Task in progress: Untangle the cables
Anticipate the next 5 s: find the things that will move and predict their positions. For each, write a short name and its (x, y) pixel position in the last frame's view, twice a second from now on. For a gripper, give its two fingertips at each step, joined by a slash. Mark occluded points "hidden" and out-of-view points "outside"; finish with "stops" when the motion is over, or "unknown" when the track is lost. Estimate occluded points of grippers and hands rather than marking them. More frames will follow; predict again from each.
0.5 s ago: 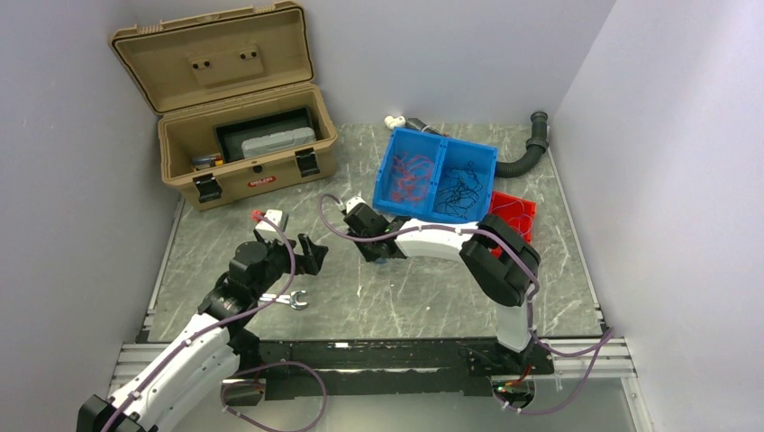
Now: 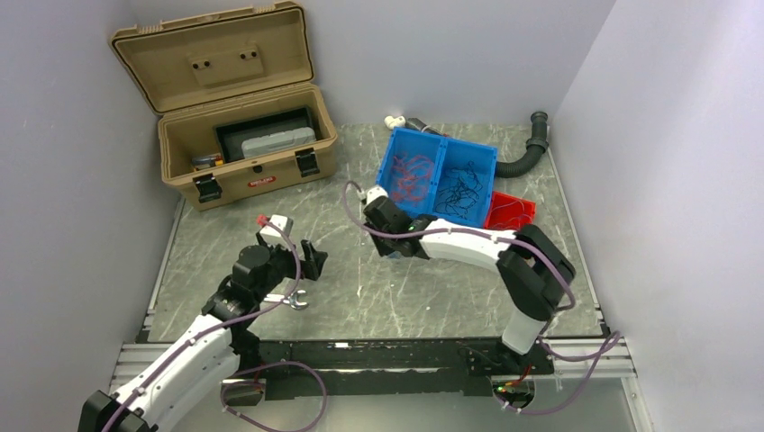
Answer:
thin blue-purple cable: (392, 254) (432, 247) (472, 240) (505, 234) stops
robot's left gripper: (296, 246)/(325, 252) (294, 246)/(323, 255) (294, 245)/(323, 254) (294, 246)/(323, 255) (295, 248)/(324, 256) (291, 245)/(320, 252) (266, 236)/(300, 237) (235, 221)/(270, 217) stops
robot's right gripper: (381, 243)/(381, 242) (417, 198)/(418, 198) (482, 196)/(482, 196) (503, 211)/(524, 223) (501, 183)/(531, 200) (466, 228)/(494, 235) (480, 221)/(509, 231) (495, 211)/(526, 221) (494, 204)/(527, 213) stops

